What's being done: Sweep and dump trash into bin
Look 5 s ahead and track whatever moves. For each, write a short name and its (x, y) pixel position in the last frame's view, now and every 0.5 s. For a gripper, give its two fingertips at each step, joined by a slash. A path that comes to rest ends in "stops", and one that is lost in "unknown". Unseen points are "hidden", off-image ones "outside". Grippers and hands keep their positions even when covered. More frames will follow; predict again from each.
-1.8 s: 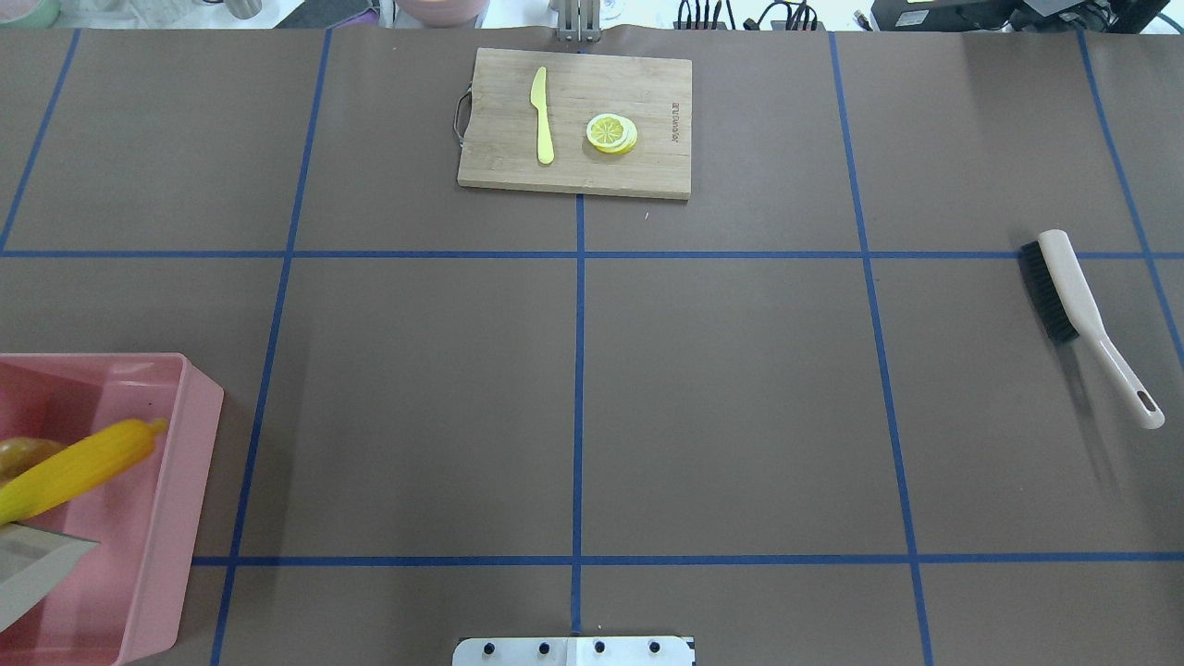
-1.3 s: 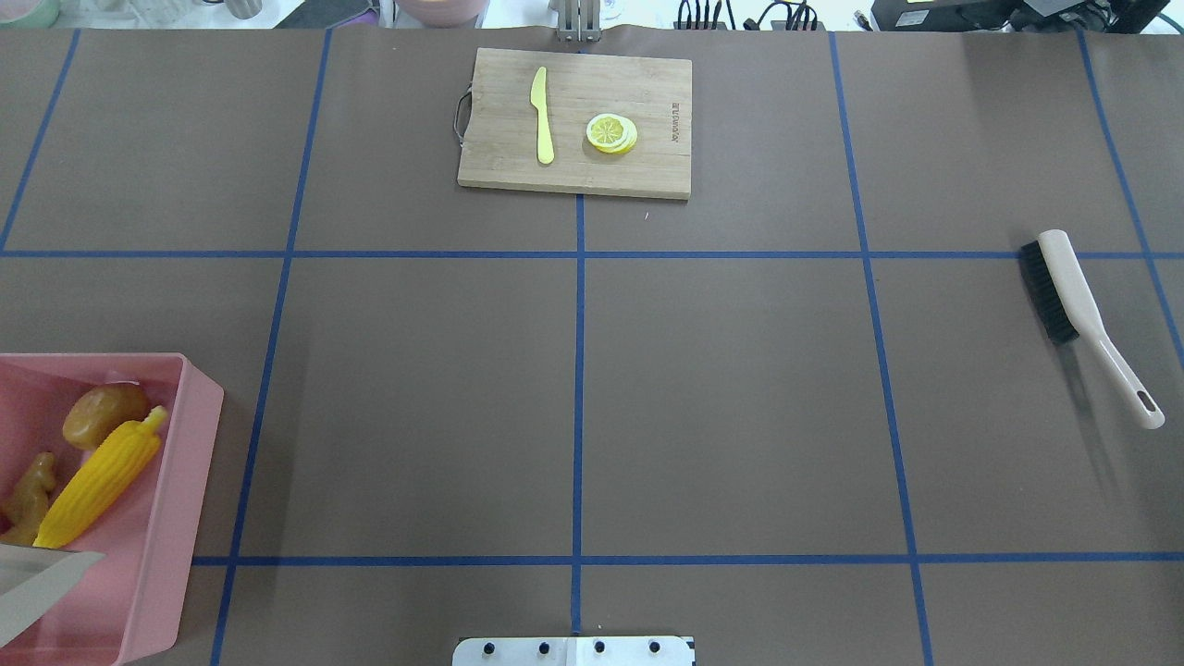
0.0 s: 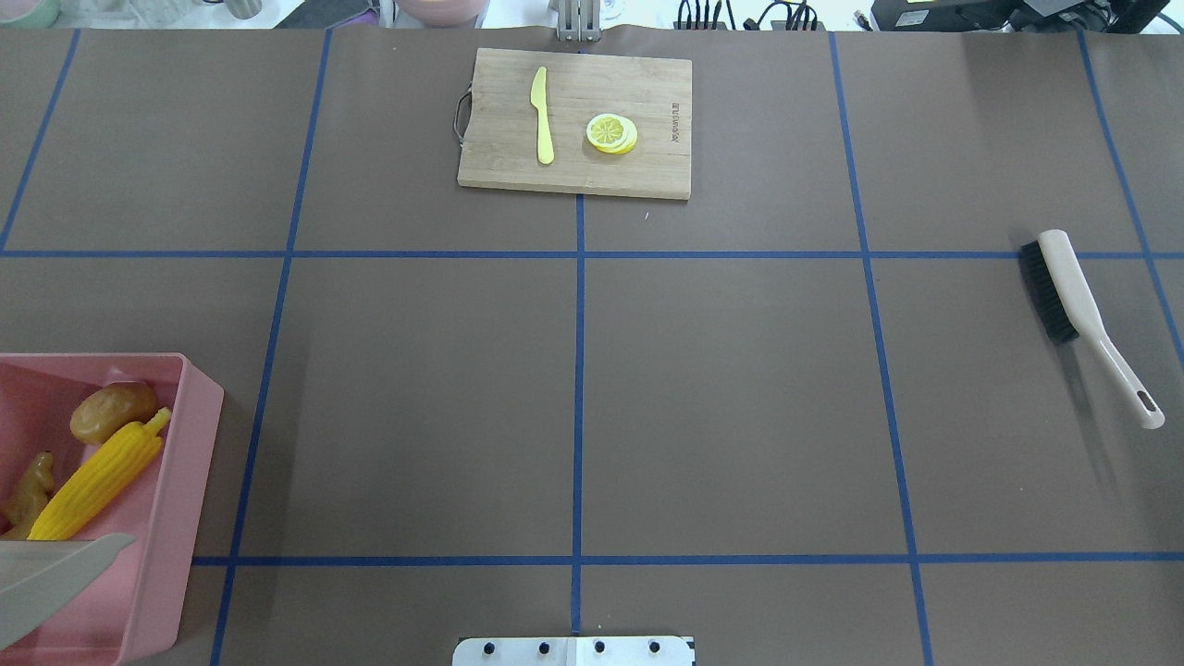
white dustpan: (26, 581) (23, 568) (16, 516) (11, 411) (6, 291) (70, 207) (263, 194) (427, 273) (549, 353) (527, 386) (495, 406)
robot's left gripper: outside outside outside outside outside outside (118, 267)/(142, 286) (338, 348)/(352, 372) (434, 394)/(443, 420) (406, 401)/(408, 429) (354, 415)/(355, 442)

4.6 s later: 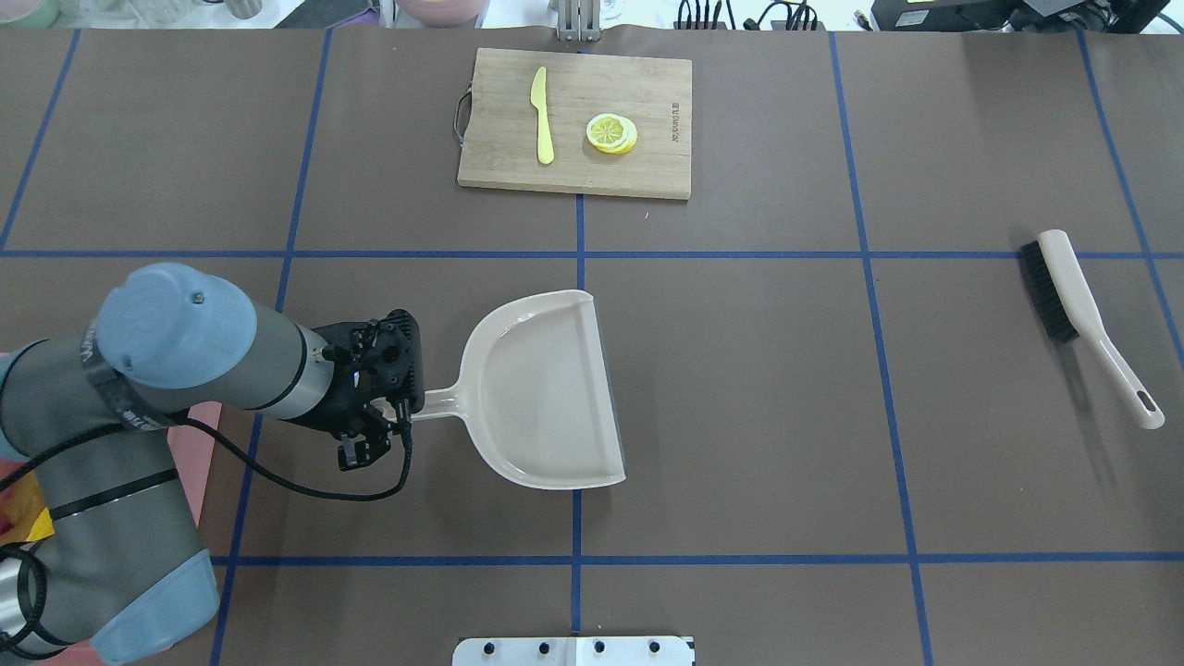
white dustpan: (524, 392) (489, 410) (475, 431) (475, 437) stops
robot's left gripper: (395, 402)/(397, 430) (351, 417)/(352, 444) (353, 435)/(354, 462) (358, 446)/(357, 474) (355, 425)/(353, 498) (353, 418)/(352, 498) (333, 377)/(351, 453) (238, 282)/(282, 344) (91, 209)/(163, 250) outside/(34, 230) outside

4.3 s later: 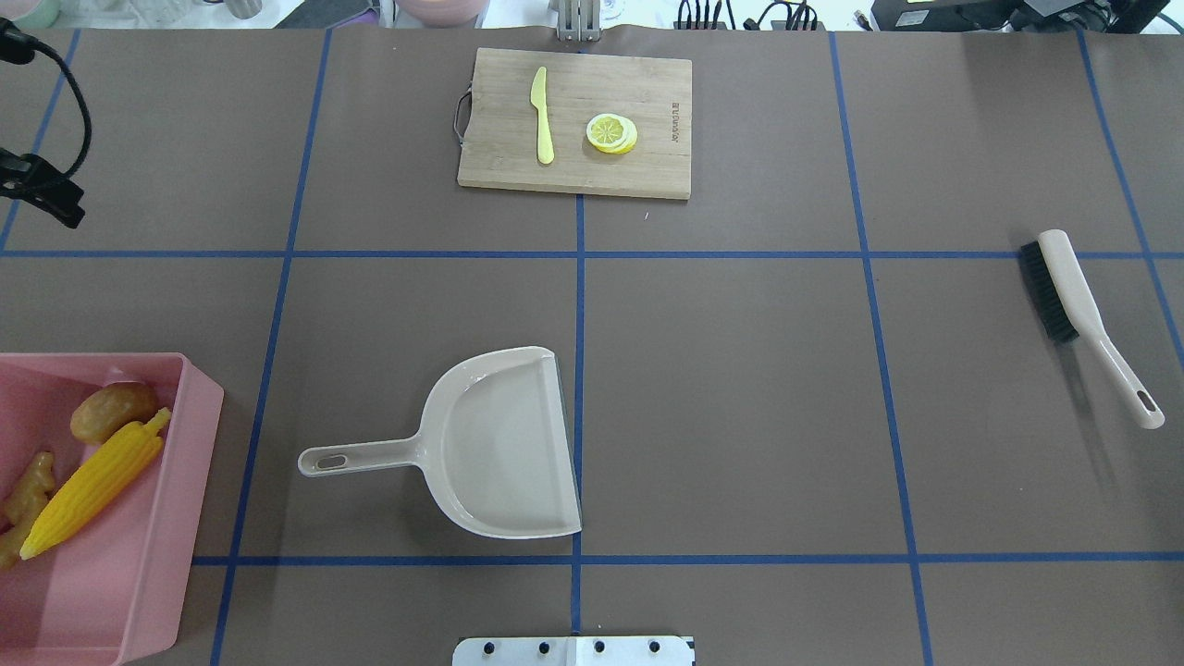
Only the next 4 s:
robot's left gripper: outside/(77, 220) outside outside outside outside outside outside outside outside

